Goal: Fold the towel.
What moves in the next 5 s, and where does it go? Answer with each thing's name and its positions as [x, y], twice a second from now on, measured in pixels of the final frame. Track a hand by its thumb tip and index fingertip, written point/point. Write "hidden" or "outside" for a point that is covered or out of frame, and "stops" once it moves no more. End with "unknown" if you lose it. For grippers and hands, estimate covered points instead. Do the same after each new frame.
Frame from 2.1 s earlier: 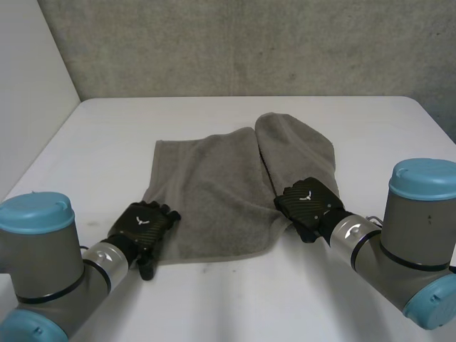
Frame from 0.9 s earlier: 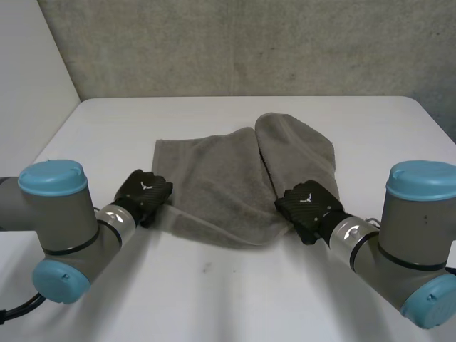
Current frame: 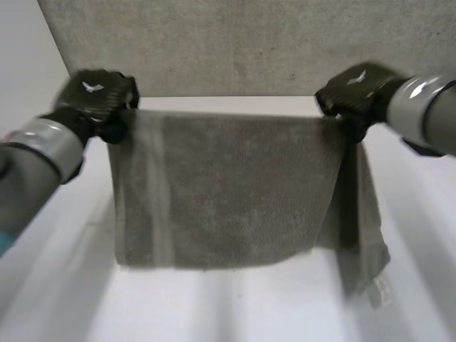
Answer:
gray towel: [246, 192] [242, 131] [227, 158] [228, 167] [228, 164] [248, 166] [260, 161] [234, 58] [243, 170] [238, 199] [237, 199]
left robot hand: [121, 135]/[133, 114] [101, 71]/[109, 54] [94, 120]/[102, 105] [91, 120]/[99, 105] [90, 115]/[97, 101] [82, 104]/[91, 89] [90, 91]/[99, 79] [86, 18]/[95, 15] [94, 99]/[101, 82] [117, 133]/[124, 119] [113, 130]/[120, 115]
right robot hand: [351, 135]/[328, 115] [320, 102]/[295, 83] [299, 169]/[278, 149] [298, 221]/[283, 177] [308, 208]/[298, 175] [342, 155]/[326, 134] [360, 108]/[336, 97] [359, 29]/[336, 26] [354, 155]/[327, 136] [342, 195]/[309, 155] [322, 207]/[306, 150]

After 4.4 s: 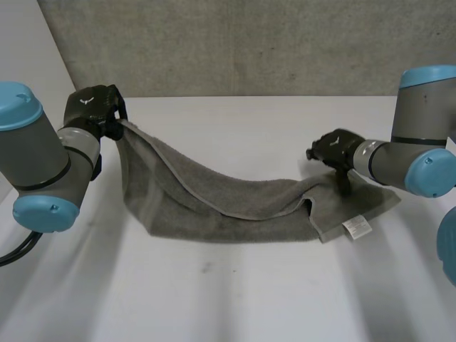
gray towel: [239, 199] [237, 199] [234, 199] [233, 199] [241, 156] [249, 117] [245, 142] [242, 166] [240, 179] [245, 177] [254, 173]
left robot hand: [118, 134]/[125, 120] [113, 131]/[121, 116] [113, 133]/[120, 118] [112, 136]/[118, 121] [73, 84]/[81, 66] [41, 43]/[50, 21] [68, 92]/[76, 74] [94, 142]/[103, 128] [110, 170]/[118, 158] [110, 174]/[118, 163] [85, 182]/[95, 167]
right robot hand: [346, 192]/[309, 156] [326, 205]/[307, 151] [313, 203]/[310, 173] [327, 197]/[323, 174] [386, 126]/[373, 102] [433, 68]/[412, 43] [398, 124]/[375, 102] [363, 180]/[338, 161] [349, 209]/[327, 186] [378, 211]/[363, 192] [442, 193]/[422, 174]

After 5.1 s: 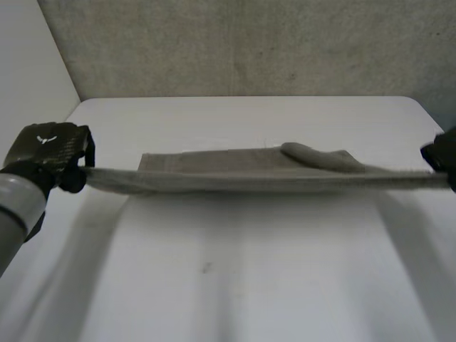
gray towel: [256, 172] [269, 199] [257, 93] [246, 92] [249, 150] [253, 160] [258, 171] [259, 177] [258, 179] [261, 180] [283, 179]
left robot hand: [78, 184]/[90, 167] [102, 171]/[112, 156] [94, 66]/[104, 60] [115, 100]/[125, 92] [137, 163]/[146, 150] [136, 157]/[145, 144] [136, 151]/[143, 138] [133, 162]/[141, 136] [128, 184]/[138, 135] [126, 199]/[137, 135] [127, 197]/[135, 131]
right robot hand: [455, 188]/[435, 169] [425, 184]/[401, 165] [423, 73]/[399, 66] [383, 104]/[362, 92] [355, 170]/[337, 151] [361, 165]/[345, 147] [366, 160]/[353, 143] [372, 176]/[357, 151] [378, 206]/[359, 167] [388, 213]/[370, 182] [328, 167]/[313, 148]

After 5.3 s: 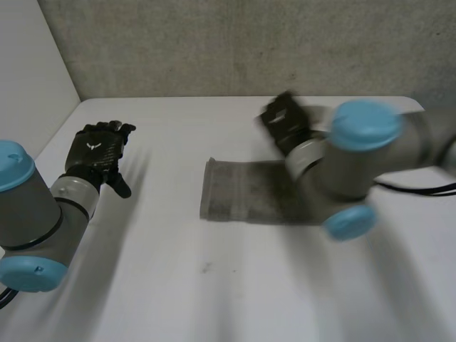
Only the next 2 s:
gray towel: [299, 178] [265, 187] [261, 189] [261, 189] [271, 189]
left robot hand: [128, 194]/[134, 128] [128, 198]/[135, 130] [133, 200]/[140, 133] stops
right robot hand: [281, 138]/[266, 120] [261, 180]/[238, 140] [344, 212]/[326, 185] [338, 223]/[320, 183] [356, 182]/[344, 160]

